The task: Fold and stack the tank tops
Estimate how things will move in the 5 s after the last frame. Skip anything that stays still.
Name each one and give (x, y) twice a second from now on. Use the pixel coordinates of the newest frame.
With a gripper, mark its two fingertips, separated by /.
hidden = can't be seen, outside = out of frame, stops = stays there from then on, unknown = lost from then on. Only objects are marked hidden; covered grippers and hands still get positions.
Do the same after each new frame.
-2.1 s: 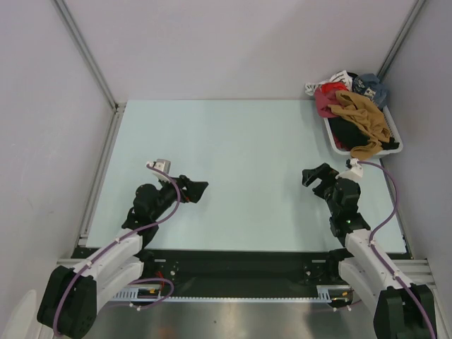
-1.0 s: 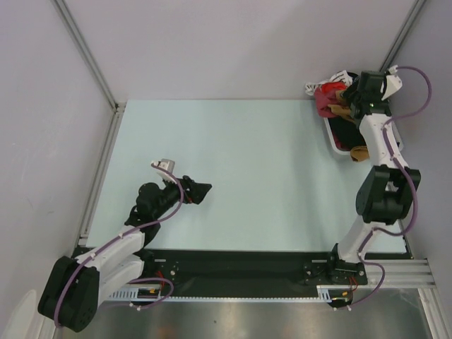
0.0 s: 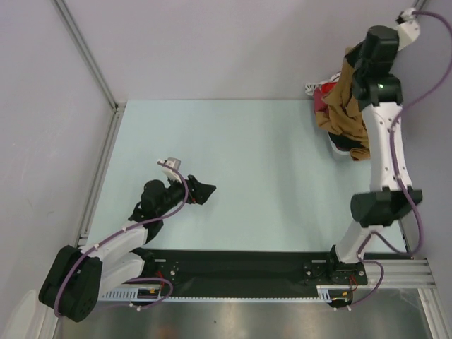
tan tank top: (349, 109) (309, 123) (269, 137) (261, 164) (263, 184) (263, 184) (263, 184) (263, 184) (263, 184) (263, 183) (259, 179)
robot's left gripper: (199, 182)/(215, 186) (199, 182)/(216, 187) (200, 177)/(216, 184) (185, 179)/(204, 180) (185, 182)/(205, 182) (194, 184)/(214, 186) (204, 193)/(226, 197) (218, 224)/(239, 229) (231, 226)/(248, 233) (238, 224)/(244, 227) (226, 207)/(226, 207)
robot's right gripper: (360, 49)/(360, 49) (330, 47)/(330, 47) (315, 56)/(315, 56) (297, 107)/(298, 107) (311, 145)/(325, 154) (301, 173)/(311, 177) (303, 180)/(303, 180) (308, 177)/(308, 177) (308, 178)/(308, 178) (308, 178)/(308, 178) (311, 173)/(311, 173)

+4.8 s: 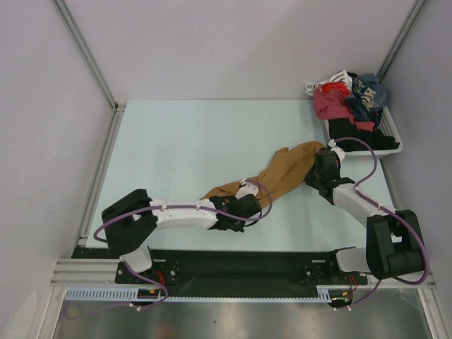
tan tank top: (265, 182) (247, 172) (237, 197) (236, 205) (229, 181) (221, 175) (219, 175) (220, 172) (232, 165) stops
robot's left gripper: (237, 222)/(237, 222) (194, 169)/(194, 169) (140, 169)/(140, 169) (172, 166)/(172, 166) (170, 148)/(170, 148) (157, 141)/(157, 141) (161, 139)/(161, 139) (163, 141)/(163, 141) (183, 127)/(183, 127) (180, 128)/(180, 128) (184, 131)/(184, 131)
robot's right gripper: (309, 177)/(309, 177) (306, 138)/(306, 138) (306, 160)/(306, 160) (283, 151)/(283, 151) (262, 126)/(262, 126) (244, 120)/(252, 123) (261, 128)/(273, 131) (272, 136)/(272, 136) (298, 128)/(308, 134) (258, 106)/(267, 108) (244, 125)/(253, 126)

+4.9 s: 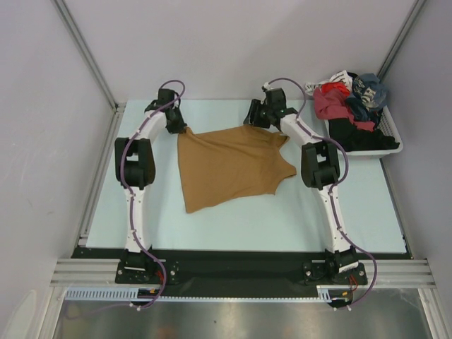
robot's left gripper: (184, 132)/(184, 132) (184, 131)/(184, 131) (184, 134)/(184, 134) (183, 133)/(183, 133) (181, 134)/(181, 134) (184, 139)/(184, 139) (184, 147)/(184, 147) (186, 154)/(186, 154) (184, 154)/(184, 154) (184, 163)/(184, 163) (184, 167)/(184, 167)
robot's right gripper: (244, 123)/(254, 125) (243, 119)/(248, 120) (246, 122)/(246, 122) (257, 116)/(257, 116) (257, 116)/(257, 116) (261, 116)/(261, 116) (263, 126)/(263, 126) (267, 135)/(267, 135) (269, 142)/(269, 142) (269, 148)/(270, 148) (271, 155)/(271, 155)

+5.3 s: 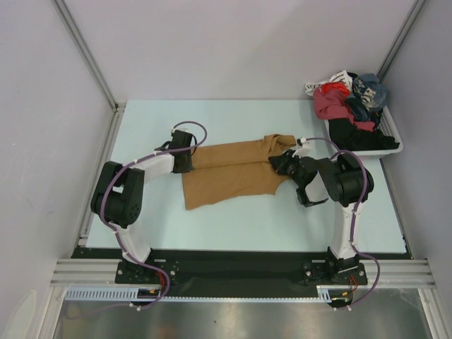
tan tank top: (236, 170) (236, 170) (236, 170) (236, 170) (237, 170) (242, 170) (249, 172) stops
robot's left gripper: (185, 169)/(185, 169) (178, 168)/(182, 167) (170, 168)/(188, 165) (171, 194)/(191, 189) (173, 202)/(192, 197) (173, 201)/(192, 196) (182, 210)/(199, 205) (193, 213)/(209, 209) (199, 210)/(210, 207) (205, 211)/(207, 210) (205, 217)/(205, 217)
robot's right gripper: (270, 156)/(271, 157) (270, 157)/(274, 157) (275, 140)/(282, 141) (290, 163)/(303, 168) (291, 173)/(301, 178) (312, 171)/(312, 171) (310, 174)/(318, 178) (290, 188)/(300, 191) (288, 193)/(290, 194) (289, 192)/(289, 192) (293, 192)/(293, 192)

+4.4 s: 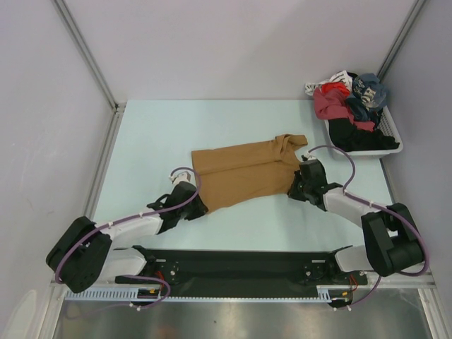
robot's left gripper: (204, 210)/(207, 209) (205, 216)/(205, 216) (205, 213)/(205, 213) (197, 199)/(197, 199) (195, 187)/(195, 187) (194, 176)/(194, 176) (182, 170)/(200, 161) (179, 169)/(199, 161) (191, 177)/(202, 173) (200, 175)/(200, 175) (194, 190)/(194, 190)
robot's right gripper: (289, 193)/(289, 193) (293, 191)/(293, 191) (292, 186)/(292, 186) (285, 169)/(285, 169) (283, 160)/(283, 160) (282, 154)/(282, 154) (279, 150)/(287, 152) (282, 160)/(297, 163) (282, 173)/(295, 176) (282, 180)/(293, 184) (276, 186)/(288, 190)

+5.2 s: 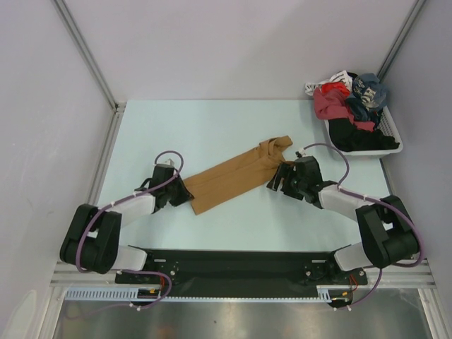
tan tank top: (239, 174) (234, 179) (231, 180) (232, 182) (234, 183) stops
robot's left gripper: (193, 197)/(193, 197) (190, 203)/(190, 203) (188, 209)/(188, 209) (193, 214)/(193, 214) (191, 216)/(191, 216) (192, 216)/(192, 216) (192, 215)/(192, 215) (192, 215)/(192, 215) (192, 215)/(192, 215) (169, 217)/(188, 205) (171, 203)/(190, 194)
robot's right gripper: (268, 185)/(284, 191) (252, 174)/(265, 183) (267, 150)/(279, 162) (276, 138)/(286, 147) (265, 128)/(281, 135) (242, 140)/(260, 135) (243, 148)/(257, 137) (273, 132)/(273, 132) (276, 130)/(286, 127) (270, 133)/(292, 135) (267, 153)/(285, 166)

